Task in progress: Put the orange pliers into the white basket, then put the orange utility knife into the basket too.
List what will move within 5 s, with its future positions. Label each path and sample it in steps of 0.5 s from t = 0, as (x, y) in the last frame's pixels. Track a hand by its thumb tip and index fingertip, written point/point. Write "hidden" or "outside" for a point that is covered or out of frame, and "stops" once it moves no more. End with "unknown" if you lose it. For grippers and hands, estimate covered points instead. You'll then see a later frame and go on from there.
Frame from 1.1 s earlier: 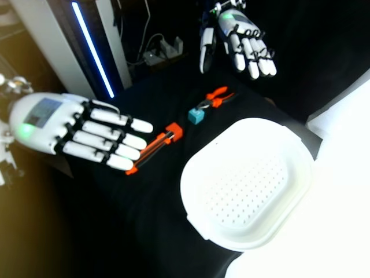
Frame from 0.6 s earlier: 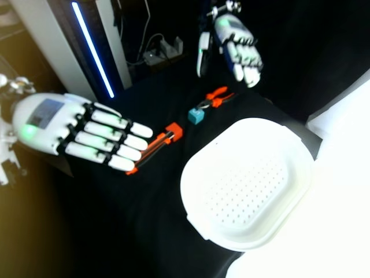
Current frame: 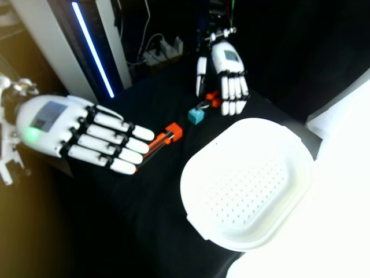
orange pliers: (216, 99) (220, 85) (230, 67) (245, 107) (244, 144) (245, 165) stops
orange and black utility knife: (150, 153) (150, 153) (150, 153) (150, 153) (150, 153) (149, 152) (148, 150) (147, 148) (140, 134) (152, 128) (191, 161)
left robot hand: (123, 120)/(154, 137) (122, 123)/(153, 140) (122, 125)/(153, 141) (125, 127)/(154, 140) (127, 126)/(157, 137) (129, 126)/(158, 137) (138, 129)/(163, 142) (146, 132)/(168, 147) (148, 123)/(168, 136) (167, 118)/(191, 127) (212, 145)/(239, 156)
right robot hand: (198, 96)/(224, 115) (207, 94)/(220, 101) (219, 87)/(232, 82) (228, 125)/(243, 125) (228, 145)/(247, 164) (224, 124)/(276, 156) (222, 101)/(265, 124) (219, 79)/(254, 92) (217, 65)/(247, 73) (215, 66)/(245, 74) (214, 68)/(242, 77)

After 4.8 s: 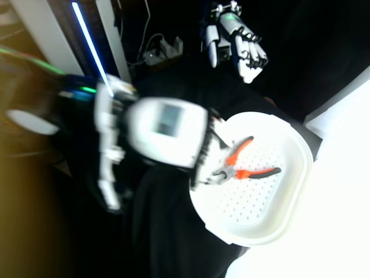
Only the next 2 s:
orange and black utility knife: (182, 148) (204, 181) (201, 183) stops
left robot hand: (202, 136)/(230, 145) (227, 159)/(252, 172) (224, 128)/(259, 132) (145, 84)/(197, 90) (66, 81)/(109, 94)
right robot hand: (214, 67)/(243, 76) (213, 71)/(240, 80) (216, 69)/(244, 78) (218, 62)/(259, 69) (220, 54)/(273, 55)

